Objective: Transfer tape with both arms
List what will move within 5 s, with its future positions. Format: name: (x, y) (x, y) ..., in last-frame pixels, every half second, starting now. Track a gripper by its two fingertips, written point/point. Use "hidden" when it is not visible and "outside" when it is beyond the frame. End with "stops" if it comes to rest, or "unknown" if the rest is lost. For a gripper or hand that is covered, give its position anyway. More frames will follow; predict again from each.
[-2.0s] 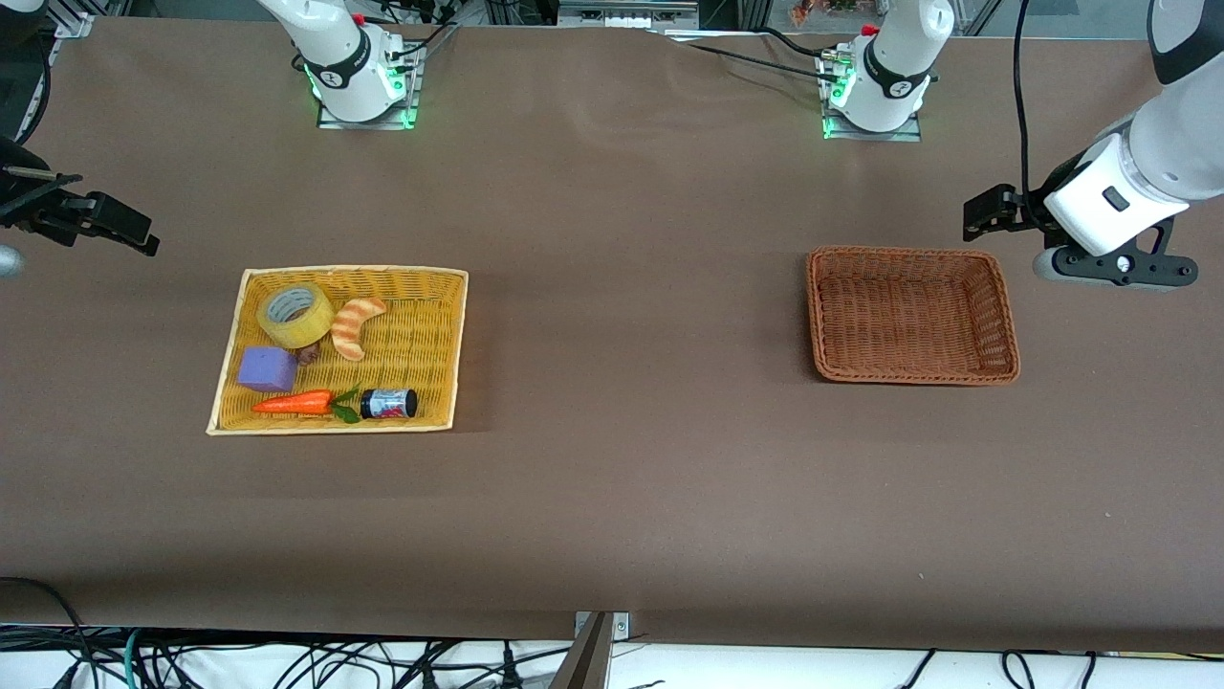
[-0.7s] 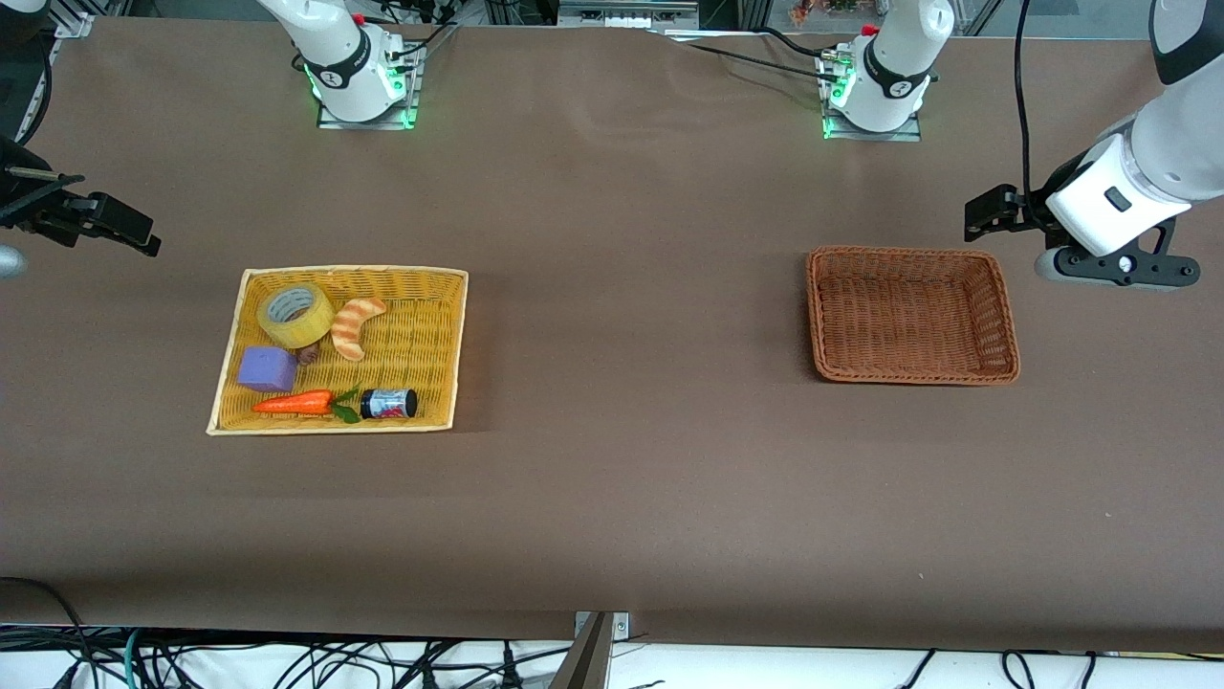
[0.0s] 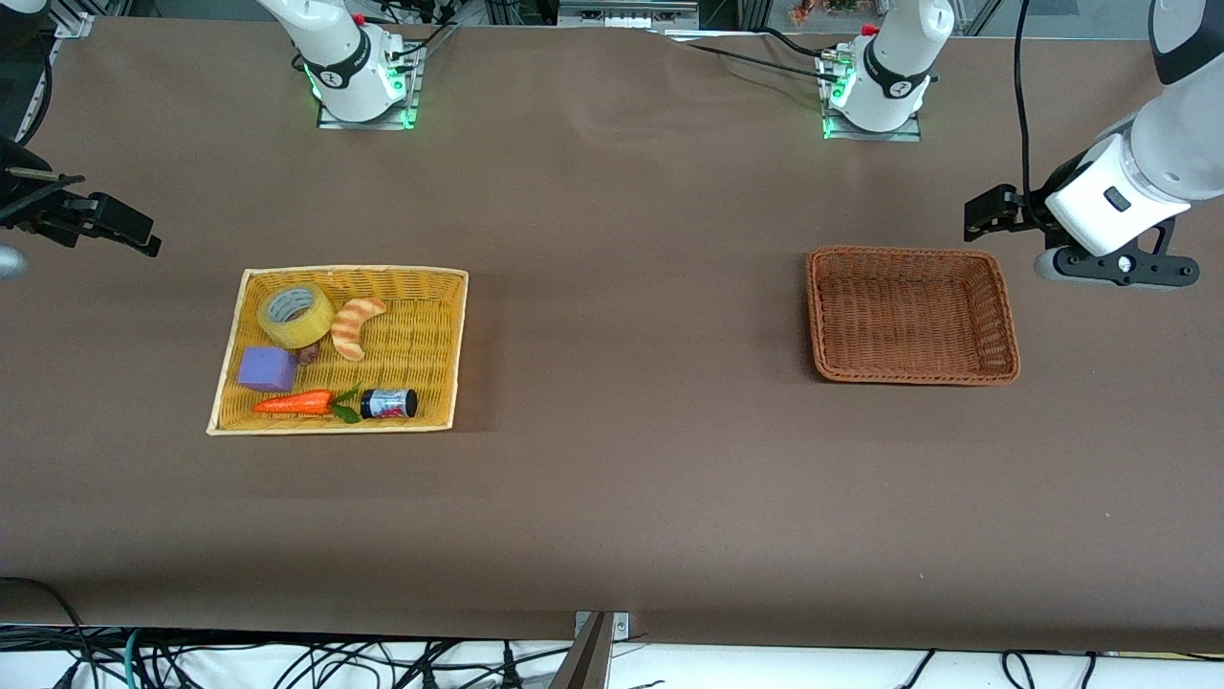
yellow tape roll: (296, 314) (296, 314) (296, 314) (296, 314) (296, 314) (296, 314) (296, 314) (296, 314) (296, 319) (305, 319) (378, 304)
robot's right gripper: (79, 240)/(154, 250) (79, 241)/(154, 250) (105, 259)/(176, 267) (194, 313)/(255, 318) (253, 324)/(307, 329) (280, 319)/(330, 323) (287, 314)/(336, 318) (301, 316)/(332, 318) (314, 318)/(326, 319) (310, 315)/(322, 315) (396, 294)/(409, 296)

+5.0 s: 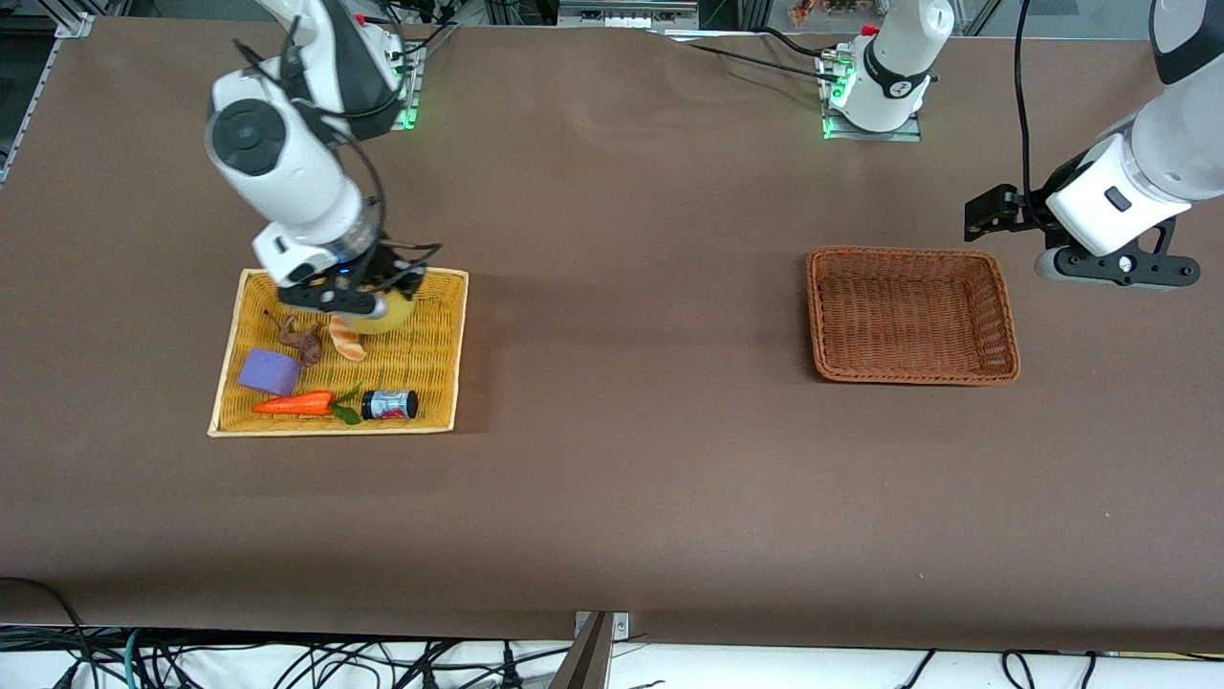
yellow tape roll: (377, 304) (507, 287) (602, 291) (610, 301) stops
robot's left gripper: (970, 232)/(1043, 240) (970, 232)/(1043, 240) (970, 232)/(1043, 240) (961, 232)/(1031, 241) (968, 236)/(1034, 245) (965, 239)/(1030, 248) (955, 244)/(1018, 252) (871, 249)/(933, 255) (682, 267)/(736, 264) (613, 279)/(661, 272) (606, 292)/(651, 284)
robot's right gripper: (395, 294)/(408, 296) (527, 282)/(539, 285) (618, 286)/(630, 291) (627, 297)/(637, 302) (628, 310)/(639, 314) (608, 304)/(650, 322) (433, 330)/(495, 337) (255, 355)/(327, 353) (138, 341)/(214, 335) (56, 242)/(139, 245) (73, 237)/(152, 239)

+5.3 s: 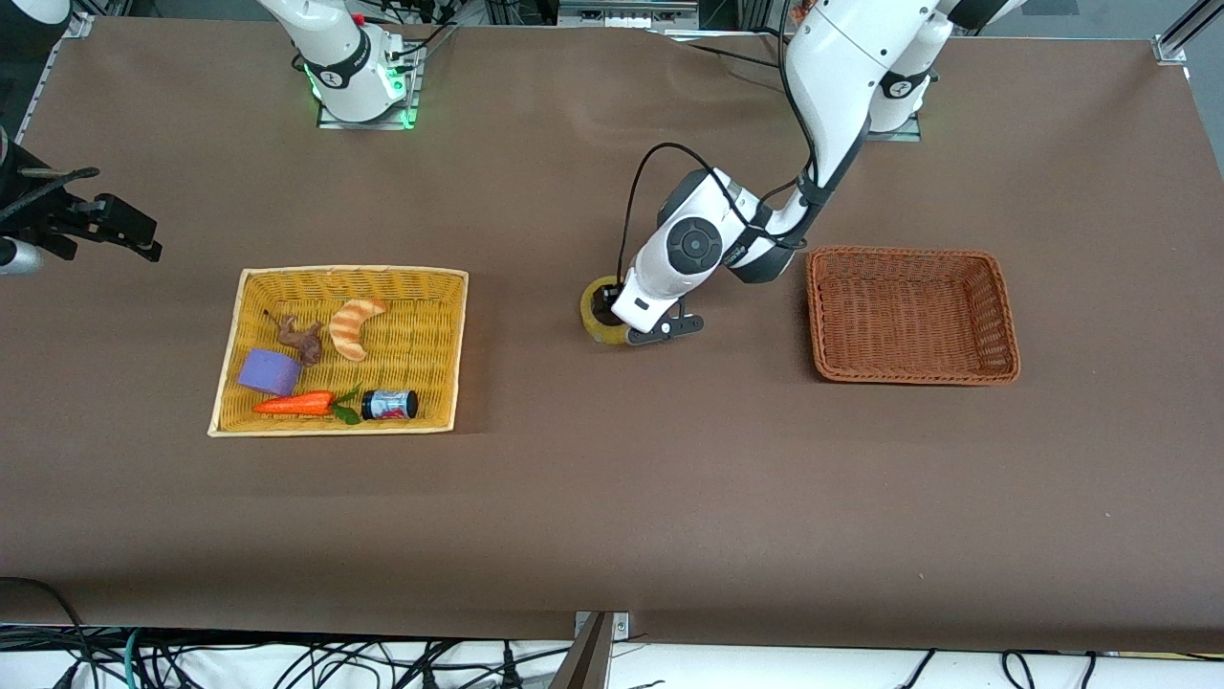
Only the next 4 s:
yellow tape roll: (612, 310) (626, 309) (682, 302) (818, 292) (869, 300) stops
robot's left gripper: (607, 299)/(651, 291) (620, 302)/(632, 300) (693, 301)/(705, 300) (861, 286)/(873, 288) (891, 308)/(902, 311) (880, 309)/(908, 316) (922, 276)/(981, 292) (983, 196)/(1059, 212) (988, 215)/(1065, 224)

